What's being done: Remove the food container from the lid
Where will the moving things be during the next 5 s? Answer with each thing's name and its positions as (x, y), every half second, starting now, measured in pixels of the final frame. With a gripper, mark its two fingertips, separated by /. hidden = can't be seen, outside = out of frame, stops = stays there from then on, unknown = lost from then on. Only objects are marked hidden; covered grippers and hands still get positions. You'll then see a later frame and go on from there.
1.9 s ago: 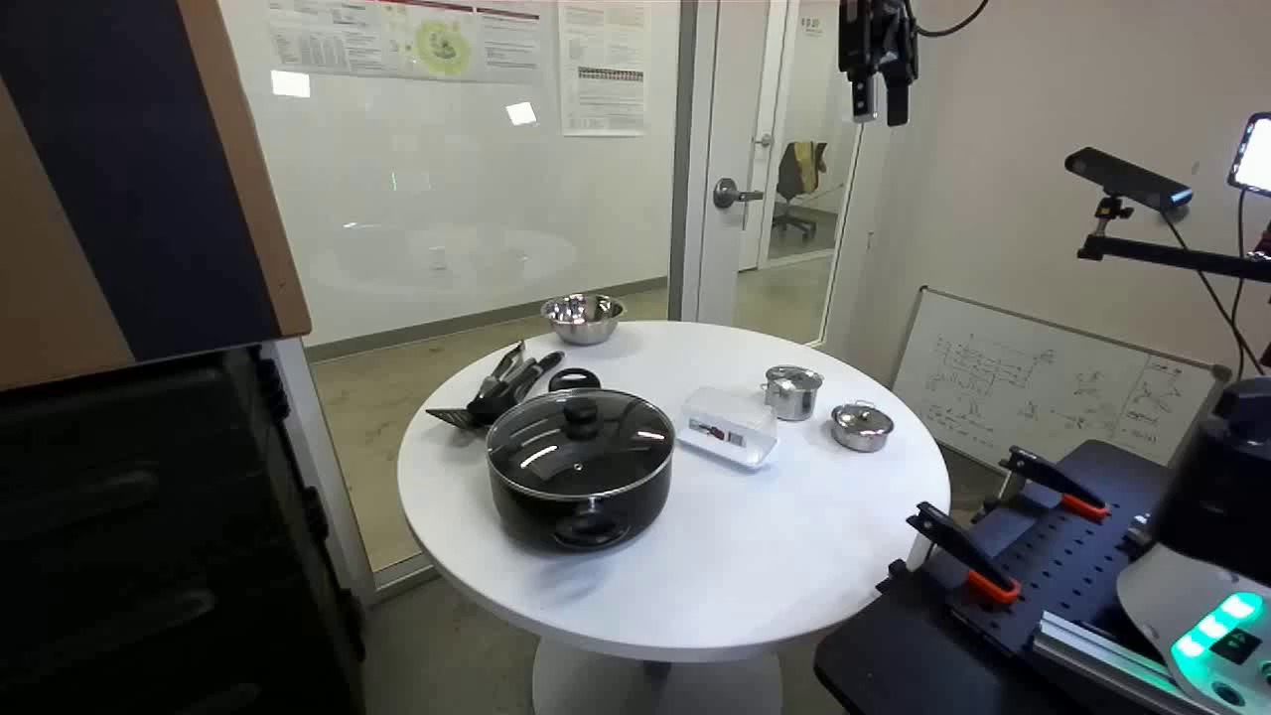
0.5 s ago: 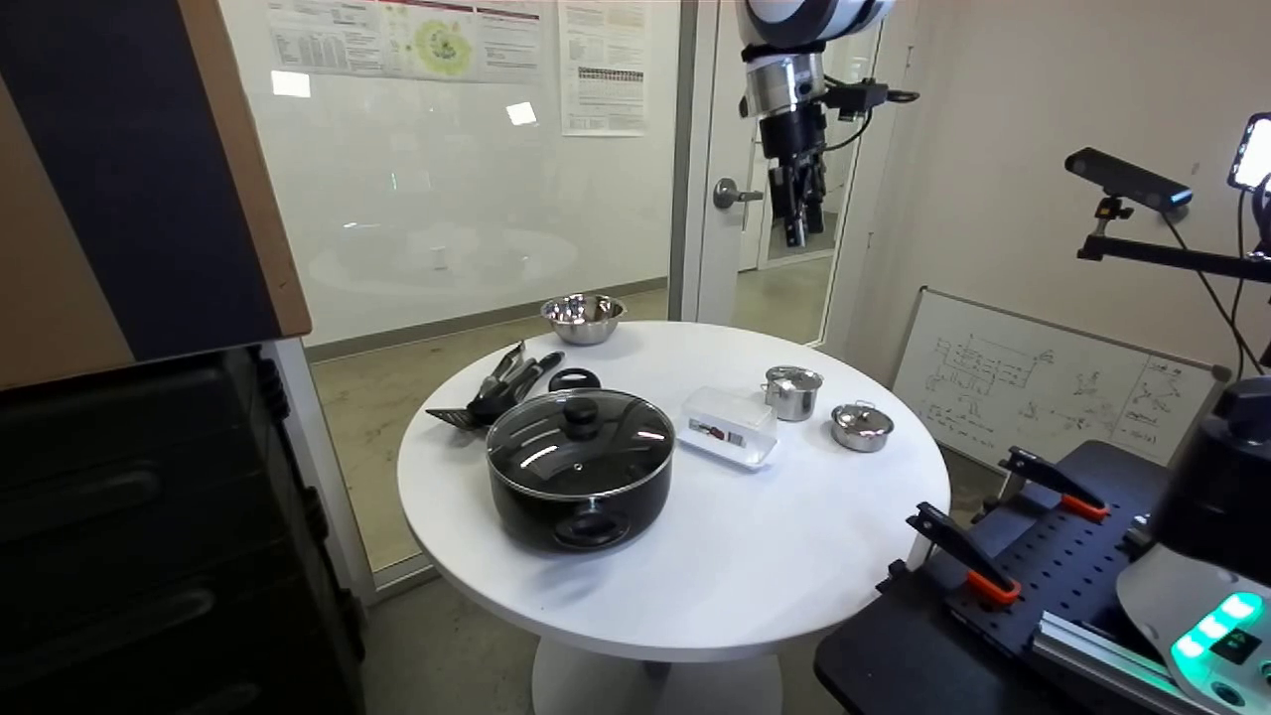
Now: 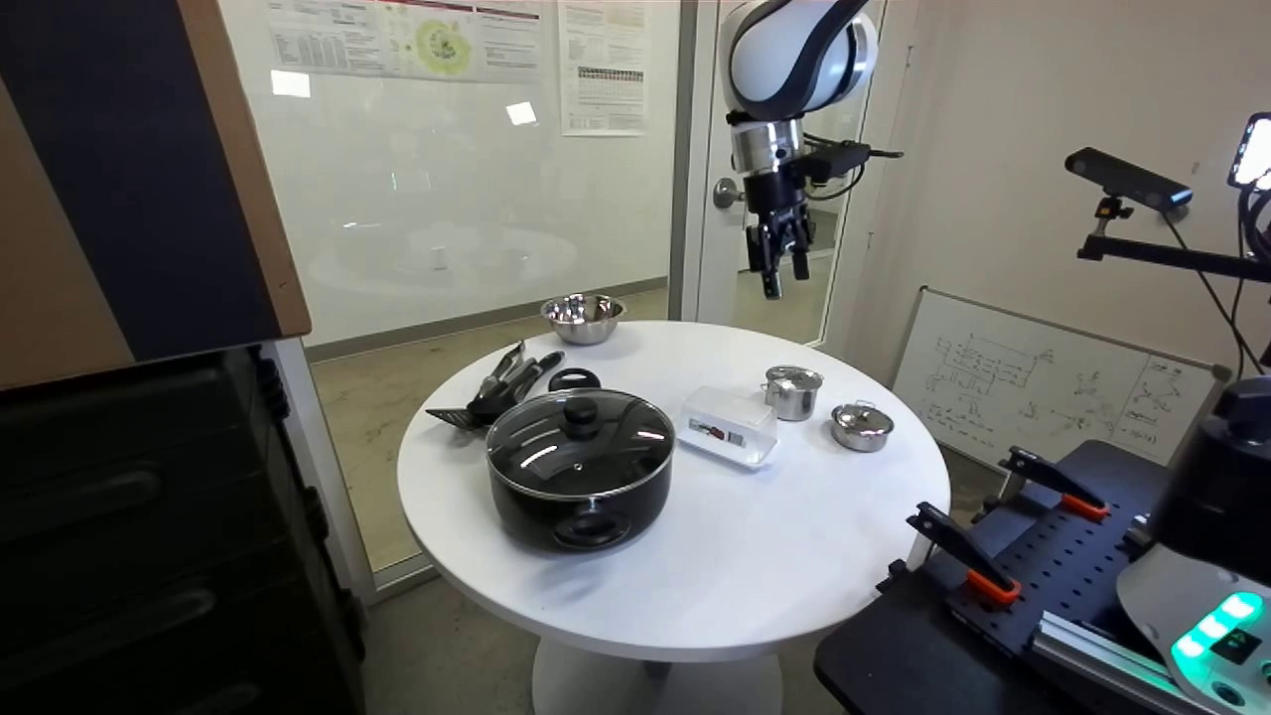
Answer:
gripper: (803, 280)/(777, 300) (808, 295)/(781, 315) (807, 321)/(782, 344) (785, 369)/(767, 397) (769, 384)/(752, 413) (763, 386)/(746, 415) (755, 393)/(739, 422) (751, 395)/(735, 424) (752, 400)/(736, 430) stops

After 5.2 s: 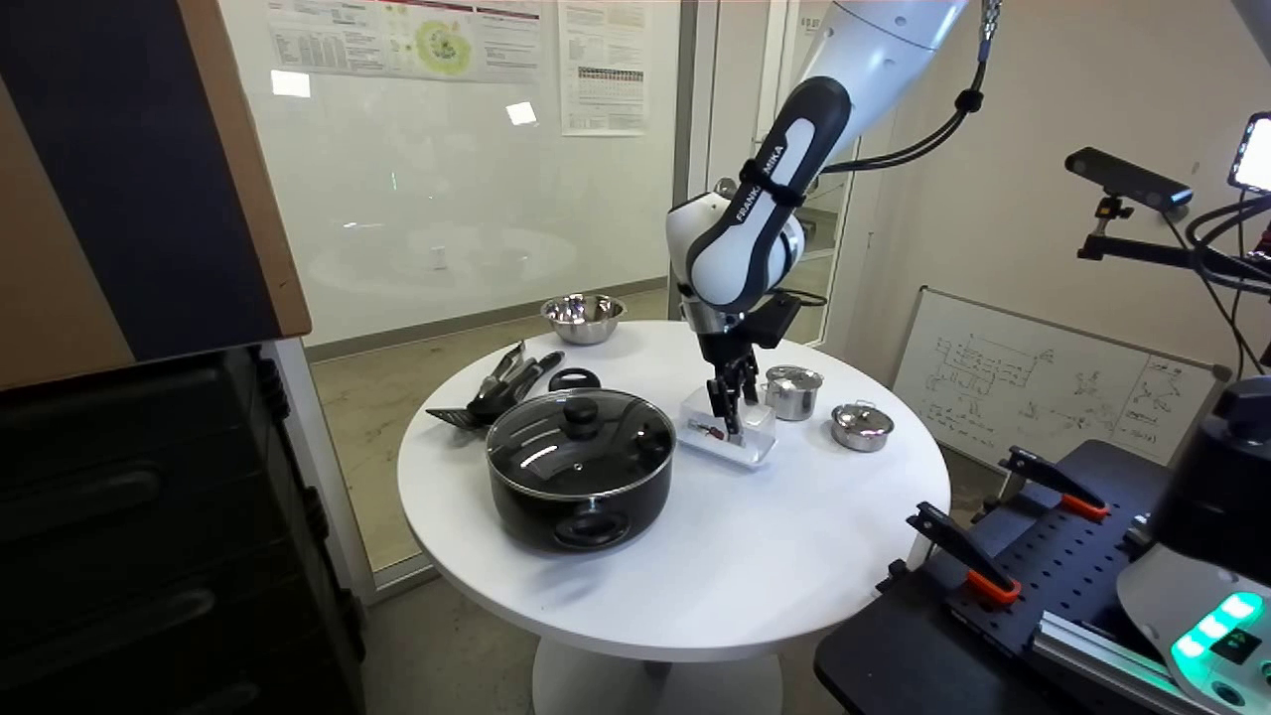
clear plastic food container: (729, 423) (723, 411) (733, 407) (751, 424) (757, 431) (743, 420) (721, 405) (717, 406) (710, 410) (700, 423) (693, 423)
white plastic lid: (727, 439) (722, 427) (731, 423) (747, 439) (752, 449) (738, 436) (718, 421) (714, 422) (708, 427) (697, 440) (689, 444)
gripper: (753, 406)/(738, 433) (747, 397)/(734, 424) (758, 391)/(744, 417) (774, 398)/(761, 424) (785, 412)/(789, 430) (766, 400)/(758, 423) (745, 390)/(724, 415) (743, 388)/(713, 413) (741, 396)/(710, 421) (725, 413)/(689, 433) (719, 420)/(674, 427)

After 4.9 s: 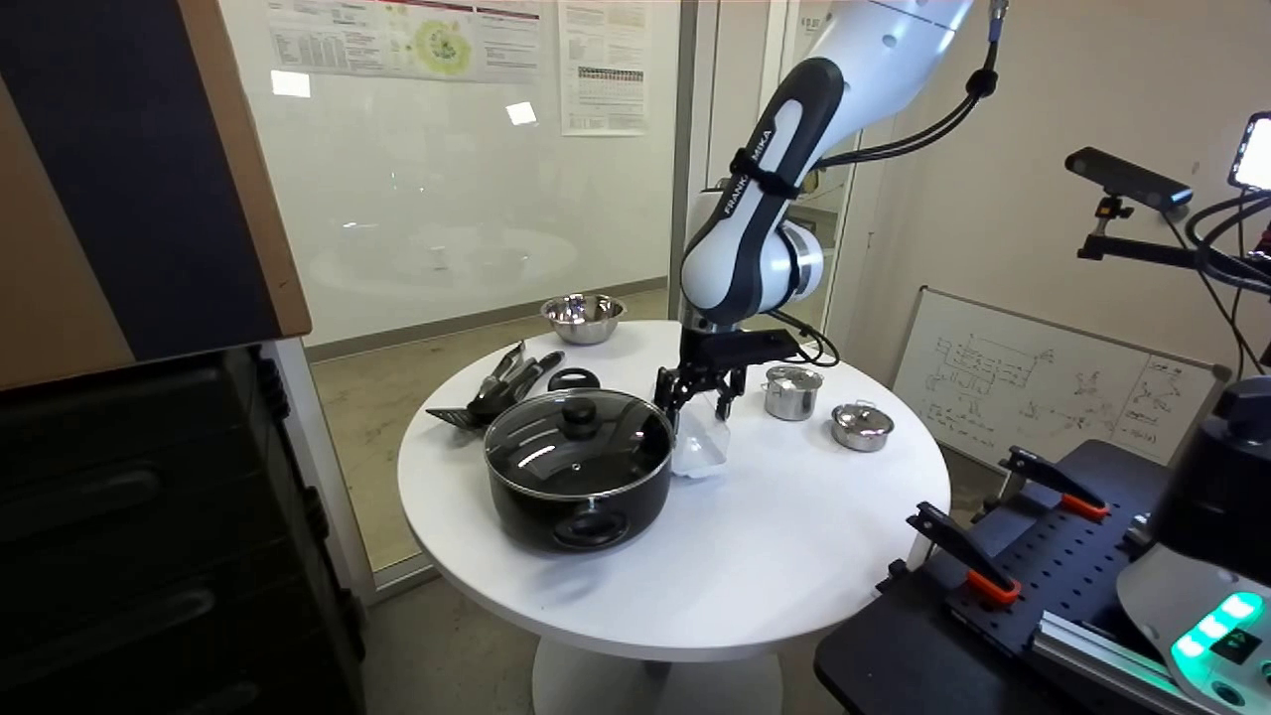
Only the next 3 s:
clear plastic food container: (693, 425) (693, 416) (687, 407) (719, 409) (749, 439) (778, 471) (804, 498)
gripper: (718, 421)/(674, 432) (720, 412)/(673, 412) (711, 407)/(663, 401) (744, 409)/(696, 411) (820, 425)/(781, 443) (845, 462)/(819, 497) (838, 468)/(812, 510)

